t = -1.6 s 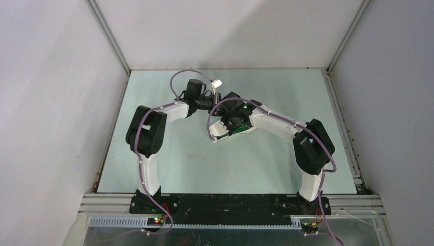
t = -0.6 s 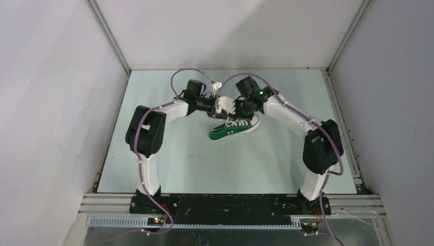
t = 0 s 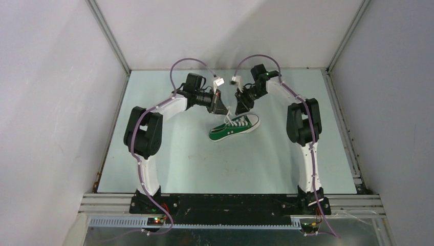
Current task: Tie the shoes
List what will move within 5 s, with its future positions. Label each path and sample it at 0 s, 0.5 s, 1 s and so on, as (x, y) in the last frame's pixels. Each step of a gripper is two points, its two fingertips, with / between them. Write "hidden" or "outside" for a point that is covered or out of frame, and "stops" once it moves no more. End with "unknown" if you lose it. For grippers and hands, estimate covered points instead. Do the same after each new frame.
robot's right gripper: (236, 114)/(237, 112) (232, 119)/(233, 117) (228, 118)/(228, 117) (226, 121)/(226, 119) (226, 123)/(226, 121) (225, 126)/(226, 125) (224, 120)/(224, 120) (223, 118)/(223, 119) (223, 119)/(223, 120) (220, 118)/(221, 118) (220, 117)/(220, 117)

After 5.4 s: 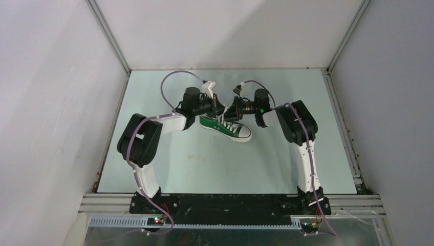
robot's left gripper: (229, 110)/(229, 110) (231, 110)/(231, 110) (233, 113)/(233, 113) (230, 116)/(230, 116) (232, 113)/(232, 113) (231, 111)/(231, 111) (227, 120)/(227, 120) (223, 116)/(223, 116) (220, 118)/(220, 118) (223, 114)/(223, 114) (228, 111)/(228, 111)
robot's right gripper: (220, 118)/(220, 119) (221, 117)/(221, 119) (222, 120)/(222, 121) (220, 120)/(220, 121) (223, 119)/(223, 119) (224, 117)/(224, 117) (230, 120)/(231, 120) (245, 139)/(245, 138) (252, 124)/(252, 124) (246, 120)/(248, 119) (237, 115)/(237, 114)

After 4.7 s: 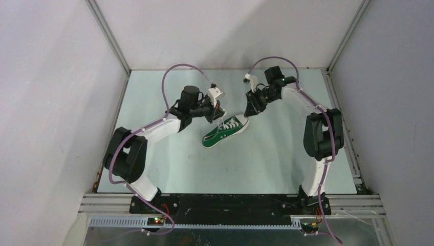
robot's right gripper: (245, 116)/(246, 115) (232, 117)/(233, 117) (221, 119)/(221, 118) (221, 122)/(221, 122) (221, 125)/(222, 124) (221, 122)/(220, 122) (221, 120)/(221, 121) (222, 120)/(221, 121) (221, 119)/(221, 119) (221, 122)/(220, 122) (228, 123)/(227, 125)

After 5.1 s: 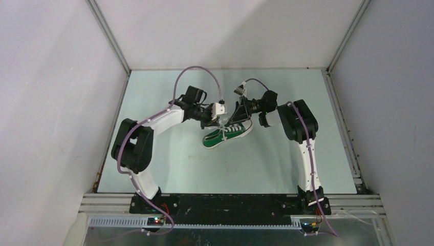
white shoelace: (229, 128) (228, 128) (229, 127) (225, 129) (221, 131) stops
robot's right gripper: (230, 122)/(228, 123) (223, 109)/(226, 114) (255, 115)/(257, 114) (245, 130)/(245, 130) (235, 114)/(239, 114) (231, 119)/(234, 112) (225, 126)/(230, 120) (225, 121)/(225, 121) (226, 119)/(226, 119) (220, 131)/(220, 131) (215, 134)/(215, 134)

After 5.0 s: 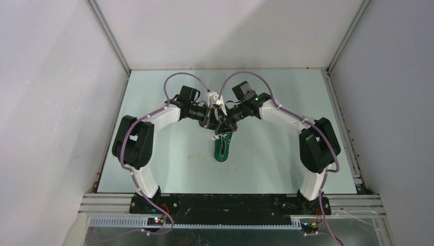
robot's left gripper: (222, 130)/(222, 130) (222, 128)/(222, 128) (222, 126)/(222, 126) (222, 127)/(222, 127) (220, 130)/(220, 130) (219, 133)/(219, 133) (219, 134)/(219, 134) (217, 132)/(217, 132) (216, 133)/(216, 133) (214, 138)/(214, 138) (211, 135)/(211, 135)
robot's right gripper: (215, 134)/(215, 134) (215, 136)/(215, 136) (217, 135)/(217, 135) (221, 132)/(221, 132) (233, 135)/(231, 128) (227, 111)/(227, 109) (221, 133)/(221, 131) (220, 133)/(220, 131) (218, 132)/(218, 130) (216, 136)/(216, 135) (213, 134)/(213, 132)

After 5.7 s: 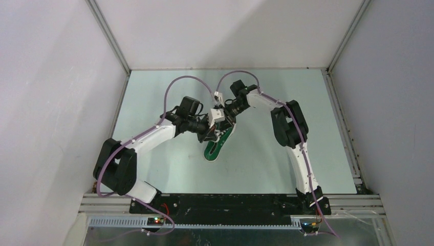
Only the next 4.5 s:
robot's left gripper: (218, 139)/(218, 139) (215, 130)/(215, 130) (212, 127)/(212, 127) (208, 125)/(208, 125) stops
robot's right gripper: (218, 132)/(219, 130) (217, 132)/(217, 131) (222, 121)/(222, 121) (217, 124)/(217, 124) (209, 132)/(209, 132) (208, 131)/(208, 130) (208, 137)/(208, 136) (209, 139)/(208, 136) (206, 139)/(205, 138) (205, 139)/(205, 139)

